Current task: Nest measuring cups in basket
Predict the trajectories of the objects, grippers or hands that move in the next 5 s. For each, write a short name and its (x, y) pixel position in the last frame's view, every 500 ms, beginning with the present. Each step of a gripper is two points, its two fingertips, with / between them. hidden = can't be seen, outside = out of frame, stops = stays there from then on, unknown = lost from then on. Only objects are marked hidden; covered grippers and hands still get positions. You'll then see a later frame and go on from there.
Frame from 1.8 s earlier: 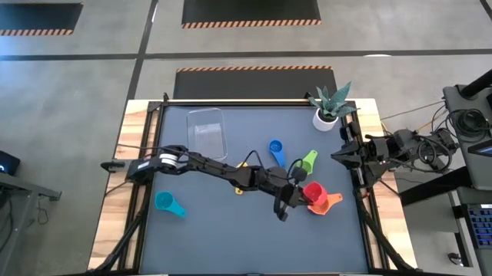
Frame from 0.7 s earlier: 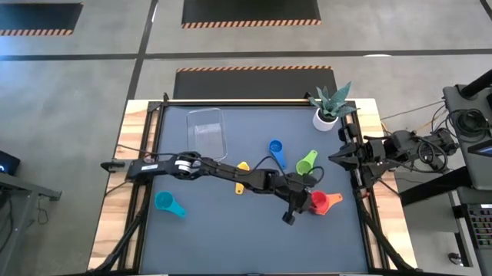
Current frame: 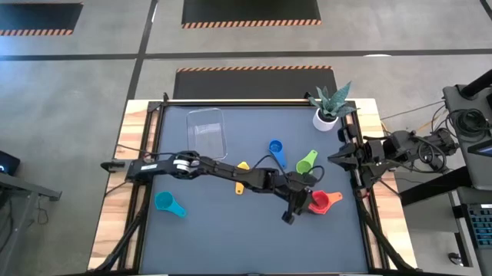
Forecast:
robot's left gripper: (318, 207)/(315, 213) (302, 203)/(299, 206) (279, 187)/(279, 188) (253, 172)/(253, 173) (244, 166)/(244, 166) stops
robot's right gripper: (323, 161)/(323, 161) (318, 160)/(318, 160) (313, 170)/(313, 170) (312, 191)/(312, 191) (330, 203)/(330, 203) (328, 205)/(328, 204) (326, 206)/(326, 206) (305, 206)/(305, 206) (295, 205)/(295, 205) (297, 202)/(297, 202) (299, 195)/(299, 195)

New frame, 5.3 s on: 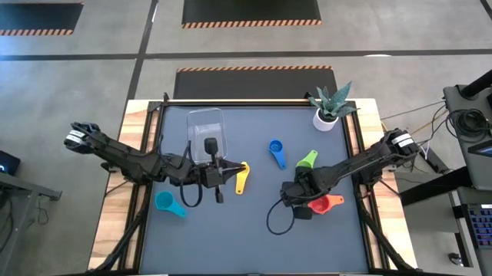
orange measuring cup: (324, 203) (324, 203) (324, 203) (324, 203) (324, 203) (324, 203) (324, 203) (324, 204) (324, 205) (320, 207) (315, 207)
robot's right gripper: (295, 197)/(295, 197) (294, 198)/(294, 198) (300, 193)/(300, 193) (301, 191)/(301, 191) (302, 181)/(302, 181) (302, 178)/(306, 173) (302, 182)/(302, 182) (308, 184)/(308, 184) (327, 183)/(327, 183) (334, 205)/(334, 205) (316, 209)/(316, 209)

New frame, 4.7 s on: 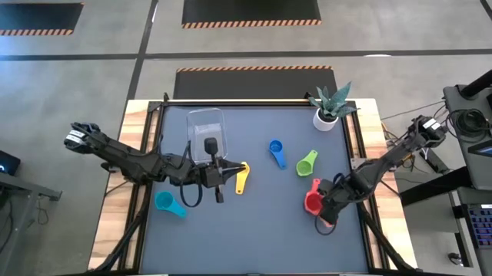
red measuring cup: (314, 198) (312, 197) (309, 196) (307, 195) stops
orange measuring cup: (317, 208) (313, 207) (309, 206) (305, 205) (304, 205) stops
robot's left gripper: (245, 166)/(245, 167) (245, 167)/(246, 168) (249, 172)/(249, 173) (249, 171)/(249, 172) (249, 171)/(249, 172) (249, 171)/(249, 172) (259, 188)/(258, 189) (274, 212)/(274, 212) (287, 220)/(288, 224) (296, 223)/(299, 226) (292, 226)/(296, 227)
robot's right gripper: (327, 210)/(327, 210) (318, 202)/(318, 202) (318, 193)/(318, 190) (317, 193)/(318, 184) (316, 190)/(316, 187) (317, 189)/(317, 189) (316, 192)/(316, 192) (316, 187)/(316, 187) (316, 190)/(316, 190) stops

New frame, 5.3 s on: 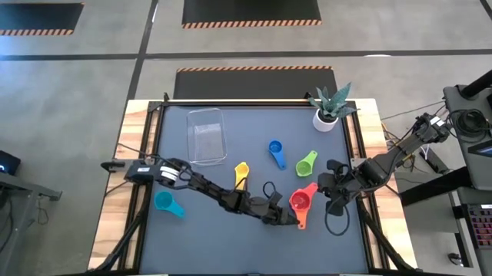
robot's left gripper: (291, 227)/(296, 227) (287, 225)/(293, 227) (290, 217)/(296, 221) (293, 217)/(299, 220) (296, 219)/(302, 222) (297, 219)/(300, 221) stops
robot's right gripper: (318, 192)/(318, 192) (318, 192)/(318, 192) (317, 193)/(317, 193) (317, 193)/(317, 193) (318, 193)/(318, 193) (318, 193)/(318, 193) (318, 193)/(318, 193) (318, 193)/(318, 193) (318, 193)/(318, 193) (319, 186)/(319, 186) (312, 180)/(312, 180)

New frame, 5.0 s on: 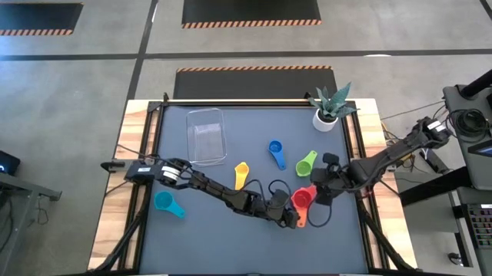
robot's right gripper: (312, 180)/(312, 180) (310, 185)/(310, 185) (312, 191)/(312, 191) (317, 196)/(317, 196) (317, 205)/(317, 205) (321, 202)/(321, 202) (318, 213)/(318, 213) (324, 209)/(324, 209) (311, 223)/(311, 223) (314, 221)/(314, 221) (312, 225)/(312, 225)

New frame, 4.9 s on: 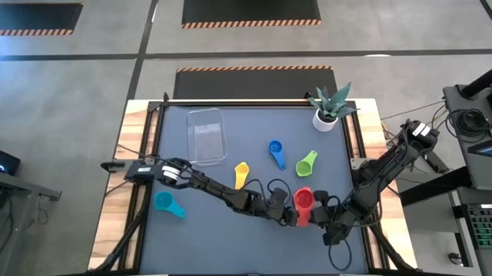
robot's left gripper: (297, 214)/(298, 215) (296, 214)/(299, 216) (292, 221)/(295, 225) (275, 217)/(273, 221) (264, 221)/(264, 221) (260, 213)/(260, 213) (265, 220)/(265, 220) (269, 225)/(269, 225) (275, 222)/(275, 222) (287, 222)/(287, 222) (292, 216)/(292, 216)
robot's right gripper: (309, 225)/(309, 225) (316, 224)/(316, 224) (315, 223)/(315, 223) (314, 221)/(314, 221) (310, 218)/(310, 218) (323, 215)/(323, 215) (318, 221)/(318, 221) (313, 217)/(313, 217) stops

